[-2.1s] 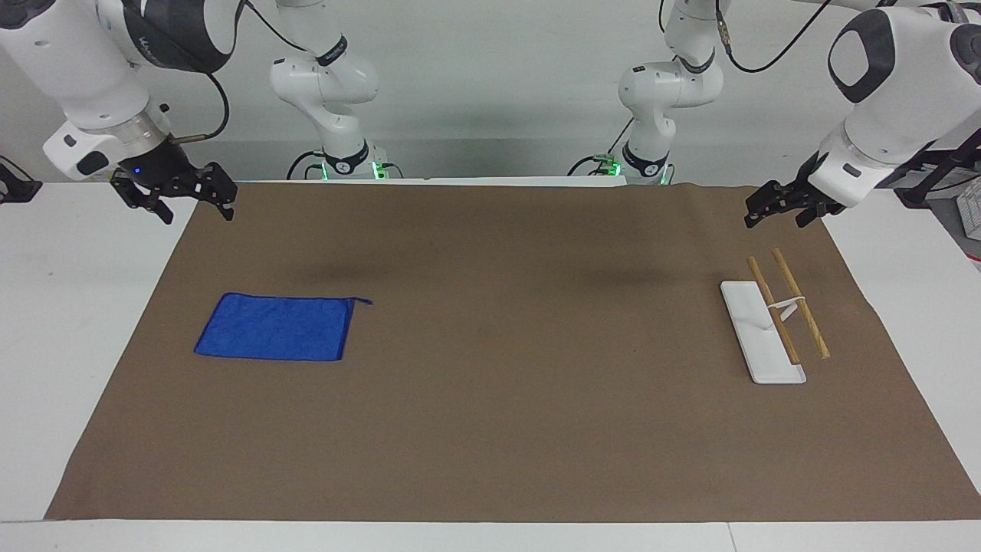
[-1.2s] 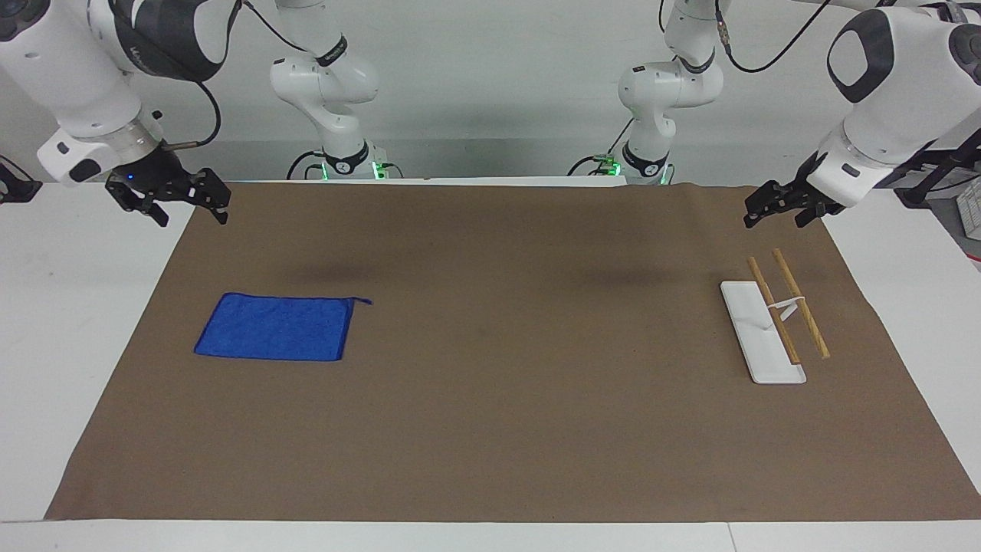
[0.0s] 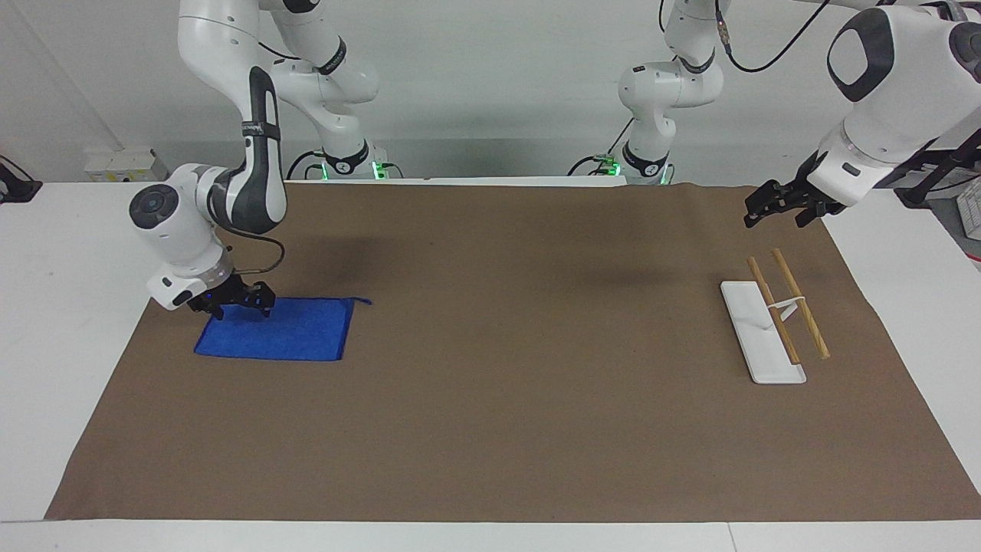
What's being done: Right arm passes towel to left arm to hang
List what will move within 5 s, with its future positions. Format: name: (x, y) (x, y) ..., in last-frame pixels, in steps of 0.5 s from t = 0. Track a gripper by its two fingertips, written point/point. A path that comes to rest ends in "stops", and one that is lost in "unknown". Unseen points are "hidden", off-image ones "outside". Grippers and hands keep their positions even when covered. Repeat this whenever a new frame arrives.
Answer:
blue towel: (277, 327) (277, 327) (277, 327) (279, 329) (297, 326) (355, 294) (475, 244) (581, 213) (628, 208) (642, 203) (649, 198)
robot's left gripper: (751, 223)/(799, 222) (750, 223)/(798, 222) (750, 223)/(798, 222) (750, 223)/(798, 222) (750, 223)/(798, 222) (751, 226)/(796, 220) (750, 245)/(775, 221) (735, 255)/(732, 217) (704, 261)/(692, 219) (668, 260)/(660, 221) (661, 258)/(655, 225)
robot's right gripper: (224, 317)/(267, 315) (229, 320)/(269, 318) (234, 324)/(266, 323) (249, 325)/(252, 325) (269, 311)/(271, 311) (336, 271)/(338, 272) (472, 219)/(474, 220) (584, 187)/(586, 188) (628, 183)/(630, 184) (641, 174)/(643, 174) (649, 167)/(651, 167)

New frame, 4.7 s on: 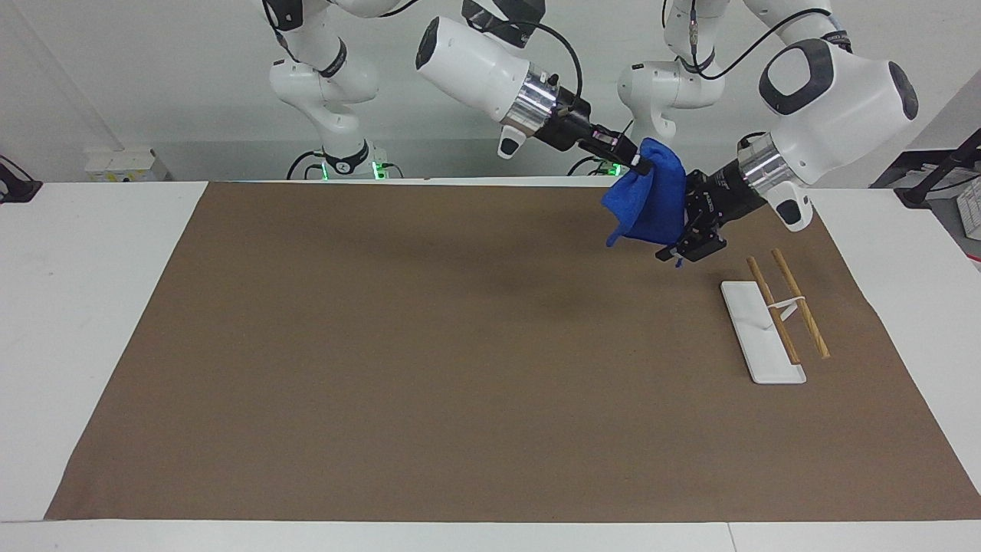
blue towel: (648, 198) (649, 198) (652, 198) (656, 198) (666, 207) (714, 290) (754, 308) (755, 304) (760, 303) (766, 309) (771, 312)
robot's left gripper: (662, 257)/(655, 223) (661, 257)/(656, 227) (663, 239)/(662, 237) (673, 236)/(673, 234) (696, 243)/(696, 242) (743, 275)/(743, 274) (791, 294)/(791, 293) (782, 295)/(781, 295) (788, 286)/(789, 286) (783, 295)/(784, 295) (789, 301)/(790, 301)
robot's right gripper: (648, 168)/(650, 168) (650, 167)/(651, 167) (650, 167)/(651, 167) (649, 167)/(652, 168) (633, 164)/(659, 167) (586, 197)/(628, 191) (461, 245)/(509, 246) (289, 258)/(341, 260) (204, 249)/(258, 248) (197, 241)/(250, 242) (201, 240)/(254, 240)

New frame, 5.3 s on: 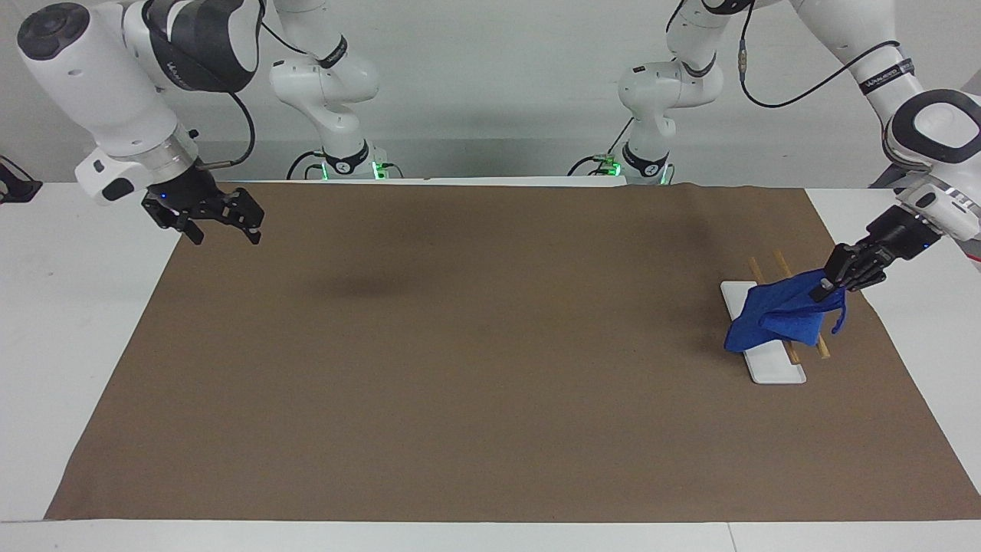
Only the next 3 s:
blue towel: (782, 311) (800, 304) (802, 303) (795, 305) (782, 312) stops
robot's left gripper: (817, 299)/(818, 299) (851, 293)/(852, 293) (861, 301)/(862, 301) (854, 301)/(863, 299) (865, 288)/(890, 280) (821, 234)/(861, 228) (772, 195)/(817, 191)

